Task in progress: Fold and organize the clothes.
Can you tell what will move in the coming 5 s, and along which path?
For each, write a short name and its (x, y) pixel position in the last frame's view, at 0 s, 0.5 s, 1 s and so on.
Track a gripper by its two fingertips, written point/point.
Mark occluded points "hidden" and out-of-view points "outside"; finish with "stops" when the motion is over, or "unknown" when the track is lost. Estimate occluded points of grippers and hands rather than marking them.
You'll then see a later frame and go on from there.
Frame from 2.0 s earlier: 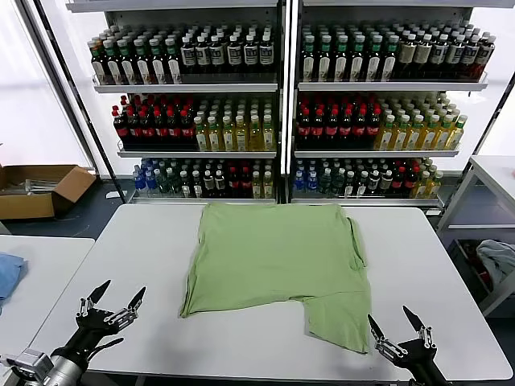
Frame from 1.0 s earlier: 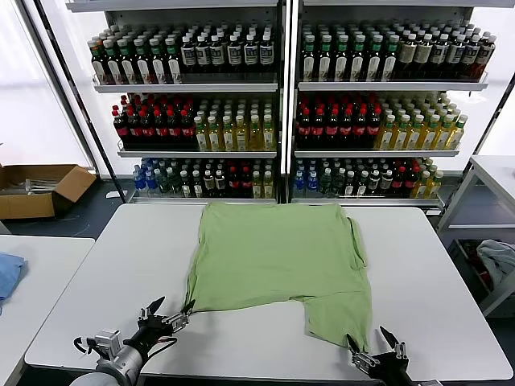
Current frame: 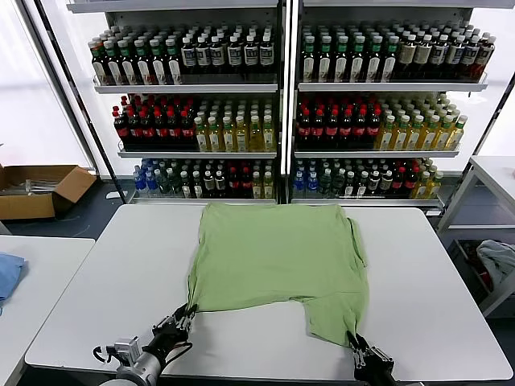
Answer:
green polo shirt: (280, 262) (278, 264) (277, 273) (276, 272) (275, 266) (275, 260) (275, 255) (274, 253) (273, 253) (269, 256) (269, 270)
robot's left gripper: (191, 307)/(198, 307) (189, 306)/(191, 305) (177, 307)/(178, 307) (173, 307)/(174, 307) (177, 272)/(178, 272) (179, 254)/(181, 254) (168, 260)/(182, 261) (164, 278)/(191, 281) (174, 283)/(187, 285) (176, 290)/(178, 290) (173, 303)/(174, 303)
robot's right gripper: (348, 340)/(346, 340) (349, 334)/(346, 334) (359, 347)/(356, 347) (369, 320)/(366, 321) (359, 274)/(357, 274) (349, 254)/(347, 254) (363, 258)/(345, 260) (369, 289)/(341, 291) (351, 295)/(342, 295) (354, 299)/(352, 299) (365, 314)/(363, 314)

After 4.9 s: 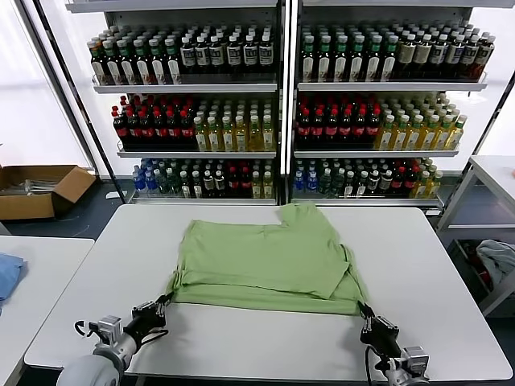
green polo shirt: (269, 265) (271, 288) (268, 294) (265, 301) (262, 307) stops
robot's left gripper: (173, 298)/(174, 299) (167, 327)/(169, 327) (147, 346)/(154, 347) (132, 316)/(157, 323) (154, 273)/(179, 282) (163, 250)/(185, 256) (164, 255)/(185, 261) (174, 268)/(183, 271) (180, 271)/(181, 271) (179, 258)/(180, 258) (173, 250)/(175, 250)
robot's right gripper: (363, 309)/(361, 309) (372, 335)/(370, 336) (381, 338)/(368, 340) (380, 275)/(349, 283) (345, 236)/(320, 243) (330, 232)/(307, 238) (320, 236)/(299, 242) (308, 239)/(299, 242) (300, 238)/(298, 238) (306, 229)/(304, 230) (323, 249)/(321, 249)

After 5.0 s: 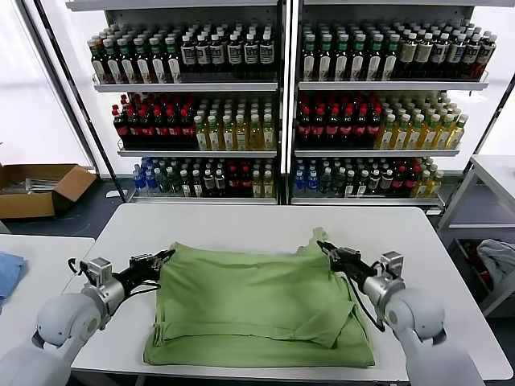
green polo shirt: (260, 309) (259, 323) (262, 328) (263, 330) (261, 330) (253, 329) (245, 329) (210, 322) (158, 311) (160, 313) (176, 318)
robot's left gripper: (173, 250)/(175, 250) (167, 278)/(168, 278) (154, 311)/(165, 314) (131, 308)/(163, 306) (139, 334)/(173, 326) (159, 339)/(176, 334) (161, 331)/(164, 330) (74, 288)/(77, 288) (69, 256)/(72, 256) (152, 280)/(154, 280) (203, 308)/(206, 308)
robot's right gripper: (323, 249)/(321, 249) (334, 294)/(332, 294) (363, 309)/(350, 310) (426, 290)/(392, 291) (461, 305)/(422, 301) (468, 305)/(429, 298) (464, 298)/(426, 290) (460, 296)/(423, 288) (458, 298)/(421, 290) (455, 298)/(417, 291) (452, 303)/(416, 295)

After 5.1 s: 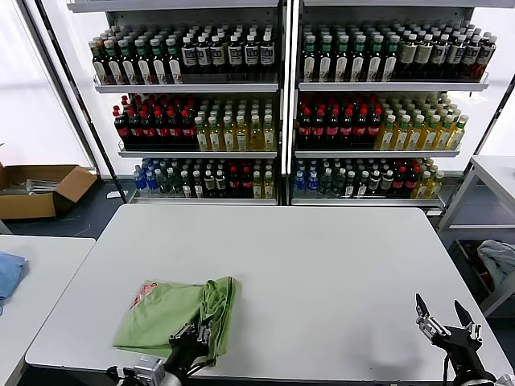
green polo shirt: (179, 319) (179, 319) (179, 319) (179, 319) (188, 320) (176, 319) (91, 308) (66, 301) (128, 303) (176, 301) (195, 300)
robot's left gripper: (207, 309)/(214, 310) (196, 298)/(221, 297) (123, 298)/(156, 291) (117, 307)/(148, 298) (145, 311)/(158, 307) (136, 307)/(138, 307) (23, 281)/(27, 280) (48, 269)/(52, 268) (184, 284)/(186, 284) (227, 279)/(235, 279) (183, 261)/(211, 262)
robot's right gripper: (450, 305)/(414, 297) (443, 304)/(407, 296) (436, 301)/(401, 294) (442, 301)/(406, 294) (433, 292)/(398, 286) (428, 288)/(394, 283) (417, 284)/(383, 279) (419, 287)/(385, 282) (408, 289)/(374, 286) (378, 280)/(344, 282) (307, 277)/(277, 284)

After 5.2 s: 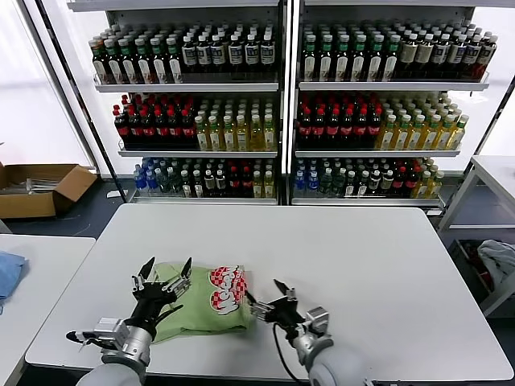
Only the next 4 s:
green polo shirt: (195, 300) (195, 301) (206, 301) (253, 297) (264, 297) stops
robot's left gripper: (158, 257)/(193, 257) (137, 259)/(174, 257) (118, 256)/(156, 252) (106, 255)/(143, 248) (101, 256)/(139, 248) (97, 258)/(135, 249) (99, 259)/(137, 251) (116, 257)/(153, 258) (113, 258)/(147, 262)
robot's right gripper: (273, 284)/(245, 294) (237, 299)/(218, 308) (247, 306)/(244, 307) (302, 296)/(295, 299) (315, 277)/(291, 287) (300, 296)/(272, 309) (307, 264)/(276, 277) (362, 260)/(329, 269) (393, 271)/(358, 278)

